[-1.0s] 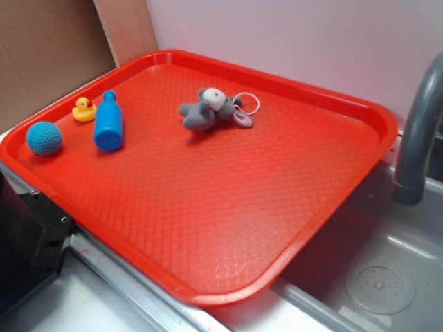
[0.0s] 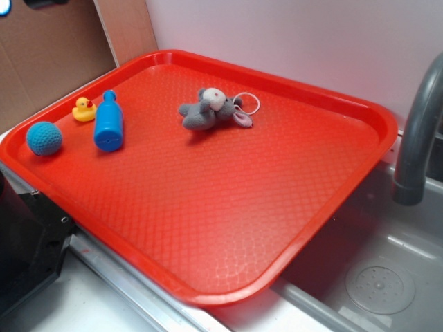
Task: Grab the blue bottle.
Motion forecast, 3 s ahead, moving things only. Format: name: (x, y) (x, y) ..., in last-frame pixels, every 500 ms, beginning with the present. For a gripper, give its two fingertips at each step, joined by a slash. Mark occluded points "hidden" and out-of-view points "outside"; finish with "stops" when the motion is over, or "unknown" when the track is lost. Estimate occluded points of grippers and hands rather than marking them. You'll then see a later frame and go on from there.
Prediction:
blue plastic bottle: (109, 123) (109, 123) (109, 123) (108, 123) (104, 123) (94, 73) (84, 24)
robot's right gripper: (7, 13)/(57, 4) (42, 62)/(94, 44) (81, 111)/(130, 98) (94, 133)/(139, 123) (98, 134)/(135, 125) (88, 82)/(125, 76) (93, 44)/(124, 43)

